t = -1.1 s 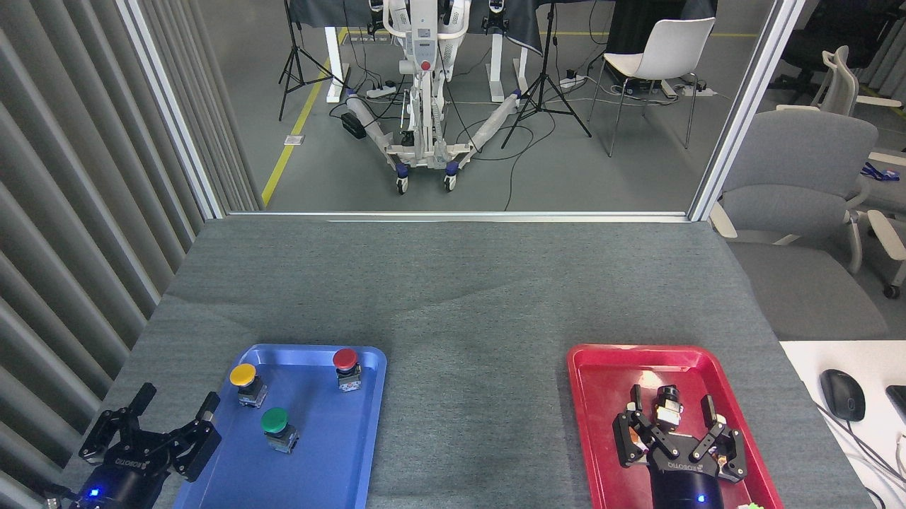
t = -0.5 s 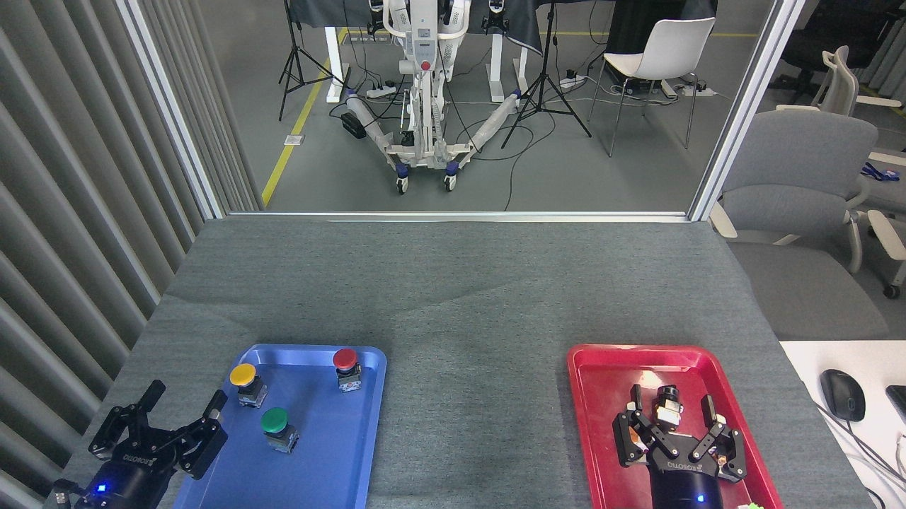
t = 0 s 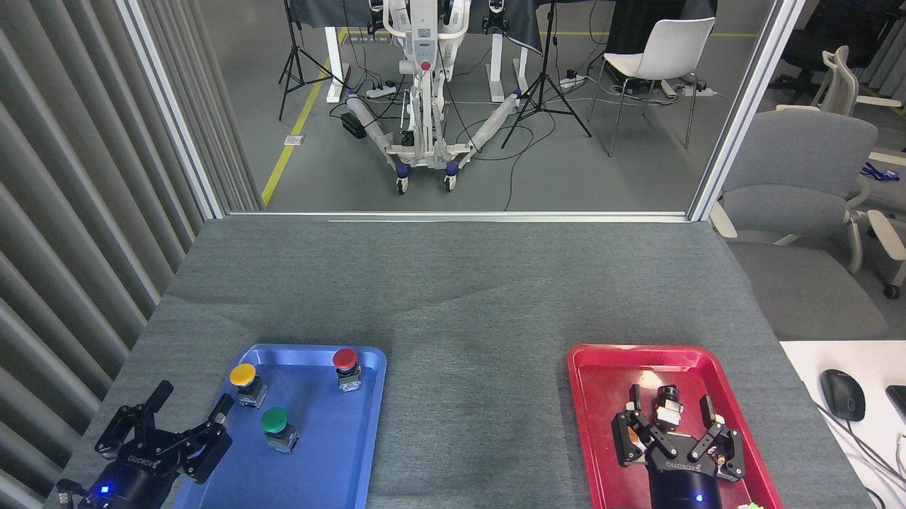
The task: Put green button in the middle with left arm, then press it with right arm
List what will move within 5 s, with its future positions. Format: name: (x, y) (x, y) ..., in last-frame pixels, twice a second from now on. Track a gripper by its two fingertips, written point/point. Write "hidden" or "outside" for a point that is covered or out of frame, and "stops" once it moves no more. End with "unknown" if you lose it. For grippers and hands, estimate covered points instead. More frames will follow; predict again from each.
green push button: (279, 430) (279, 430) (279, 430) (279, 430) (279, 430) (279, 430) (279, 430) (280, 419) (468, 428) (502, 433) (491, 431)
robot's left gripper: (170, 377)/(225, 389) (172, 377)/(228, 389) (192, 388)/(246, 404) (213, 440)/(267, 452) (243, 434)/(293, 447) (261, 426)/(309, 440) (271, 415)/(297, 420) (289, 406)/(289, 406) (484, 415)/(484, 415) (513, 418)/(513, 418) (483, 409)/(503, 427)

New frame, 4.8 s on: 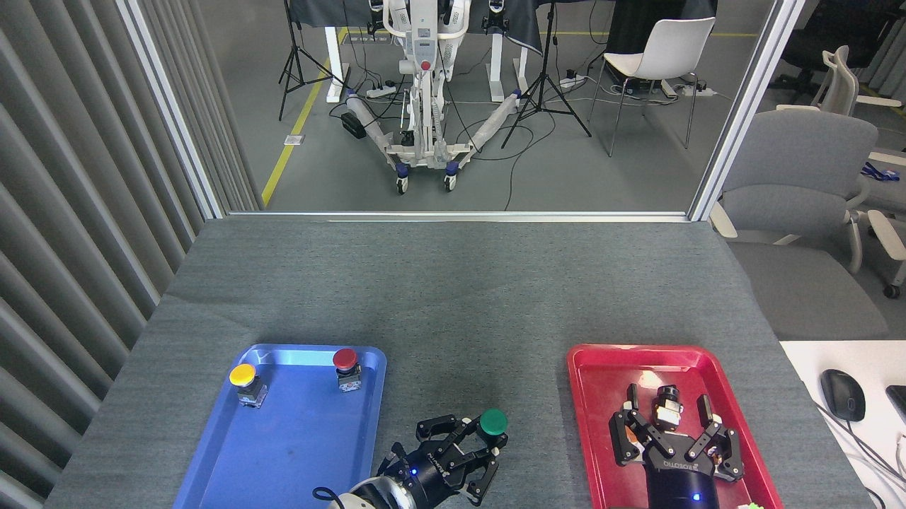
robot's left gripper: (497, 417)/(502, 422) (474, 403)/(504, 429) (469, 403)/(509, 441) (430, 387)/(473, 427) (233, 382)/(287, 393) (211, 395)/(266, 404) stops
robot's right gripper: (699, 394)/(634, 386) (699, 394)/(634, 385) (699, 394)/(634, 385) (699, 392)/(633, 384) (698, 393)/(633, 384) (688, 394)/(623, 387) (627, 392)/(570, 391) (497, 387)/(493, 388) (479, 406)/(475, 407) (482, 415)/(478, 416) (514, 392)/(466, 404)

